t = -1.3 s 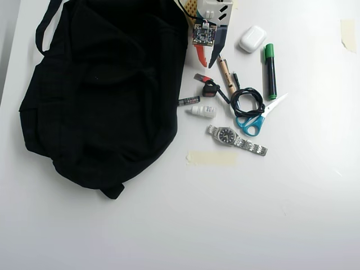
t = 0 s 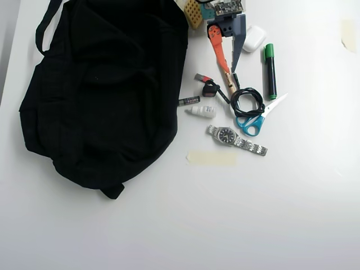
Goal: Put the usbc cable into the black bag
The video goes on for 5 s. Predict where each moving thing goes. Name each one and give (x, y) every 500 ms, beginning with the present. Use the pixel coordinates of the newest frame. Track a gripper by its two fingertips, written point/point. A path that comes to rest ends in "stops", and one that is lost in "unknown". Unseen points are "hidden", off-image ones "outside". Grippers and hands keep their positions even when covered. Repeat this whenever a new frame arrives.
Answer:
orange and grey gripper: (229, 73)/(233, 73) (237, 73)/(240, 73) (245, 73)/(248, 74) (263, 79)/(266, 82) (259, 79)/(264, 88) (249, 71)/(262, 86) (239, 74)/(253, 91) (235, 79)/(247, 97) (234, 84)/(247, 102) (235, 89)/(249, 106) (242, 92)/(253, 108)

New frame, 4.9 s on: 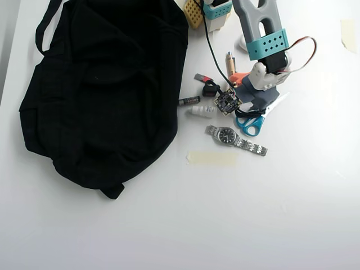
coiled black USB-C cable: (250, 103) (253, 105) (255, 106) (256, 110) (255, 116) (260, 114) (262, 93) (222, 60) (142, 46) (124, 49) (123, 56)
blue-handled scissors: (258, 117) (260, 119) (262, 122) (263, 125) (263, 129) stops
wooden pen: (234, 79) (239, 79) (244, 79) stops
orange and grey gripper: (241, 91)/(253, 107) (245, 97)/(254, 109) (249, 102)/(255, 110) (249, 104)/(253, 110) (246, 103)/(250, 110) (246, 103)/(251, 109) (242, 94)/(249, 95) (202, 61)/(210, 60) (132, 39)/(136, 42) (156, 50)/(159, 53) (205, 69)/(209, 71)

